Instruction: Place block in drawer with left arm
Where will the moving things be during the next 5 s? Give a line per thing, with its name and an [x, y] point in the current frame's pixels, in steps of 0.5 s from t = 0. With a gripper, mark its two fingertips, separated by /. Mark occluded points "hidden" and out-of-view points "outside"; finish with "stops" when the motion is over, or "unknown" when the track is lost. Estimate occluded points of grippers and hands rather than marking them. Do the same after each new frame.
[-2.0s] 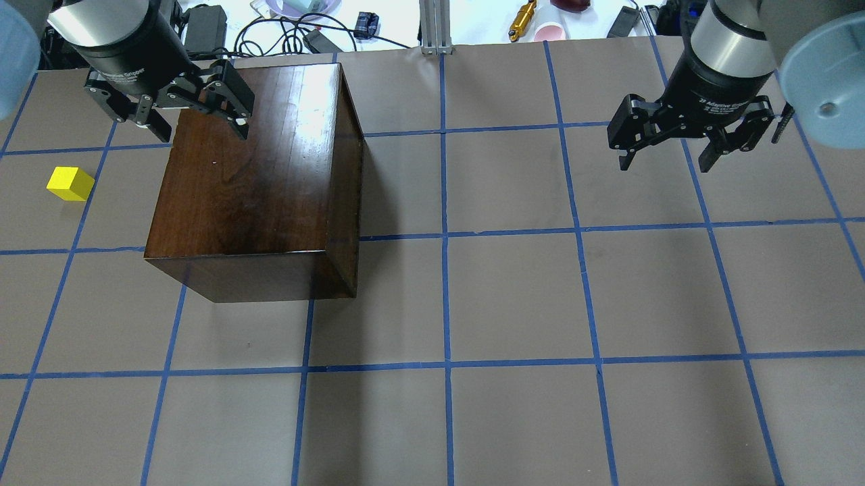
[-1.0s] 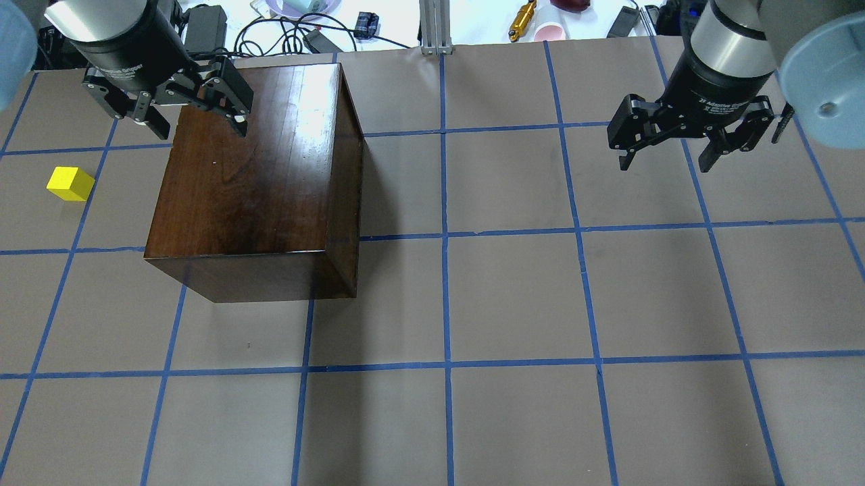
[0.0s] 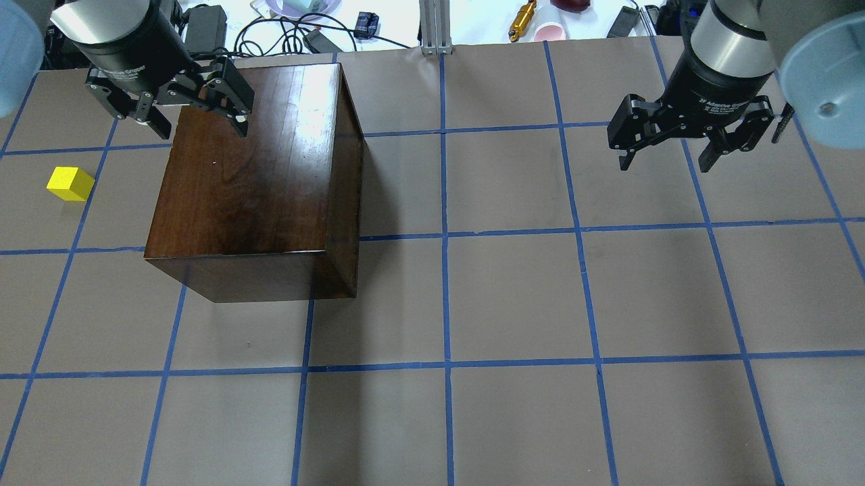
robot's left gripper: [172, 133]/[242, 130] [170, 127]/[239, 124] [133, 110]/[197, 107] [94, 115]/[152, 111] [94, 137]/[141, 132] [113, 158]/[153, 150] [139, 179]/[175, 168] [148, 186]/[182, 175] [154, 189]/[184, 179] [150, 187]/[178, 178] [139, 187]/[167, 177]

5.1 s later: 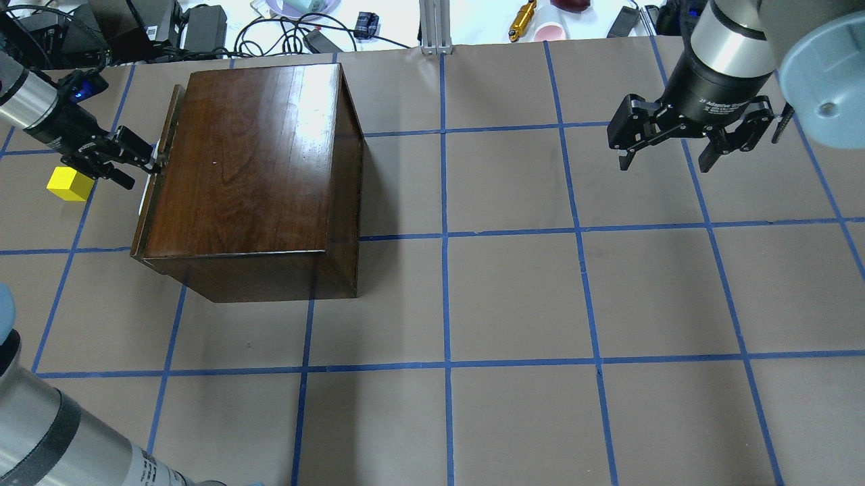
wooden drawer: [166, 180] [161, 180] [155, 181] [151, 181] [147, 182] [144, 182] [143, 182] [140, 182] [137, 183] stops
robot's left gripper: [137, 187]/[165, 177] [127, 186]/[155, 177] [115, 186]/[144, 177] [105, 187]/[134, 178] [100, 186]/[130, 178] [92, 184]/[123, 176] [95, 187]/[125, 179] [99, 189]/[129, 181] [89, 184]/[120, 177] [81, 184]/[113, 178] [74, 184]/[106, 178]

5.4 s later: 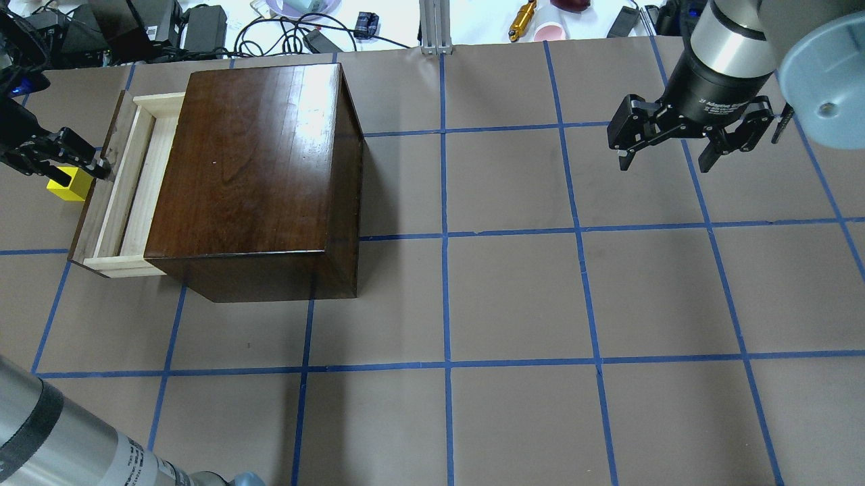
yellow block: [70, 184] [70, 184] [70, 184] [70, 184] [70, 184] [70, 184] [69, 184] [61, 178] [46, 171] [29, 163] [32, 162]
robot's left gripper: [69, 182]/[102, 176] [37, 162]/[73, 158] [30, 142]/[66, 143] [44, 147]/[78, 150] [49, 162]/[82, 167] [55, 177]/[86, 182] [56, 179]/[86, 184] [60, 179]/[81, 183] [33, 162]/[56, 166] [10, 156]/[36, 158] [19, 161]/[47, 159]

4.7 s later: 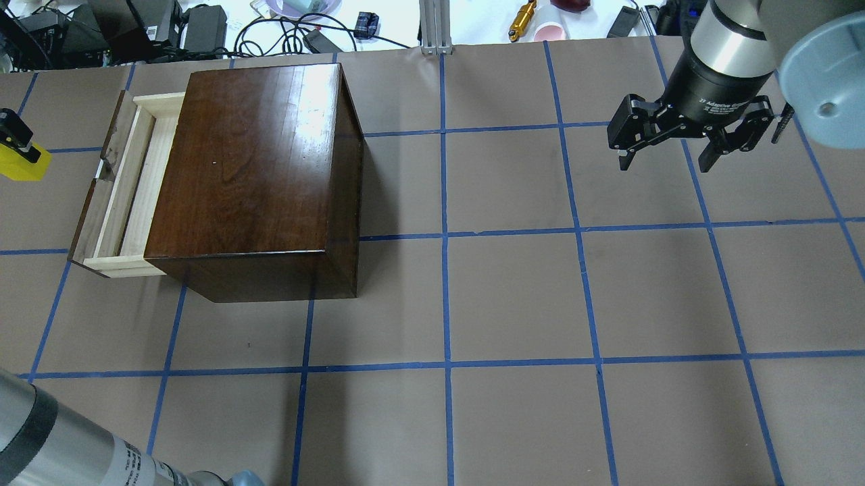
yellow block: [23, 161] [42, 161] [89, 158] [119, 165] [132, 176] [145, 187] [151, 192] stops
robot's left gripper: [9, 158]/[36, 159] [27, 160]/[57, 157] [77, 157]/[108, 153] [110, 169]/[139, 165] [126, 182]/[154, 178] [130, 185]/[158, 180] [111, 176]/[159, 168] [86, 159]/[140, 152] [67, 149]/[130, 143] [52, 169]/[120, 163] [86, 168]/[159, 163]

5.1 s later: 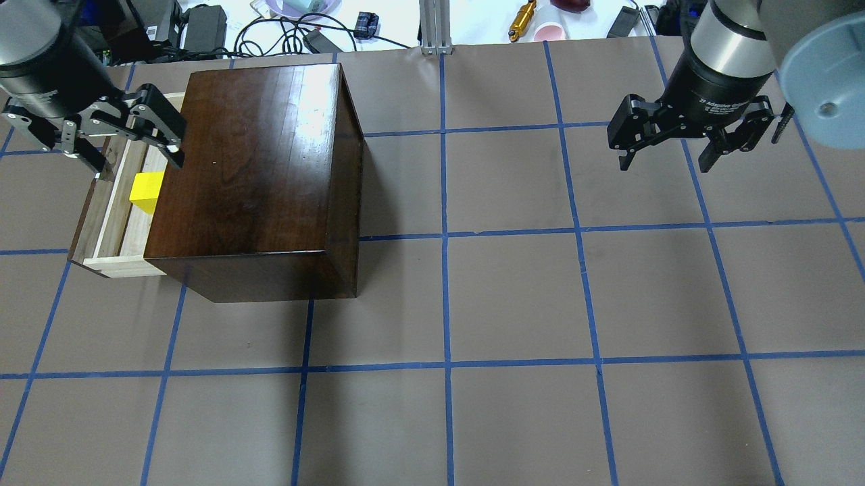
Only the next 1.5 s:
robot's left gripper: [98, 166]/[171, 162] [169, 163]/[243, 158] [183, 161]/[255, 158] [182, 159]/[254, 157]

